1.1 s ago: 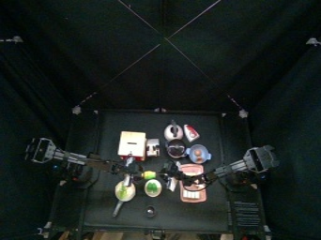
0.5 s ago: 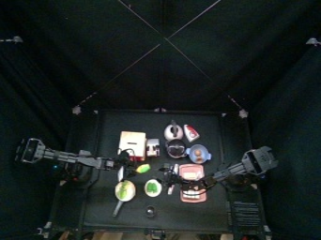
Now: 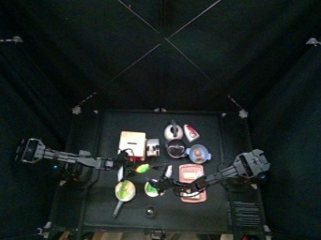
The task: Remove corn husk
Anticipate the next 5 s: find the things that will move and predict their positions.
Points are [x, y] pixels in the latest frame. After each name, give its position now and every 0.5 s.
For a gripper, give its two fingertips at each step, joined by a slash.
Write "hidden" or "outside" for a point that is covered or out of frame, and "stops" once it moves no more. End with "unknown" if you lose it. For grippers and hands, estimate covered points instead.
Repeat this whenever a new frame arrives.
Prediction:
robot's left gripper: [139, 166]/[139, 175] [140, 167]/[140, 175] [140, 168]/[140, 177] [140, 169]/[139, 177] [140, 169]/[139, 178] [140, 168]/[139, 177] [140, 168]/[140, 175] [140, 168]/[140, 175] [140, 168]/[139, 178] [142, 166]/[142, 177] [146, 165]/[147, 175]
robot's right gripper: [148, 181]/[151, 169] [146, 181]/[149, 169] [146, 180]/[149, 168] [145, 178]/[148, 166] [145, 177]/[147, 169] [146, 177]/[147, 171] [145, 178]/[146, 174] [146, 178]/[146, 176] stops

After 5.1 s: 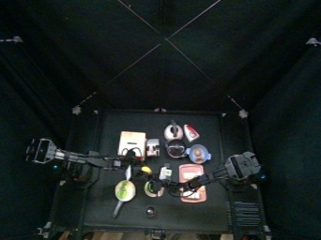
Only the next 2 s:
robot's right gripper: [146, 178]/[146, 176] [146, 178]/[146, 177] [146, 180]/[146, 179] [145, 183]/[145, 182] [144, 186]/[144, 184]

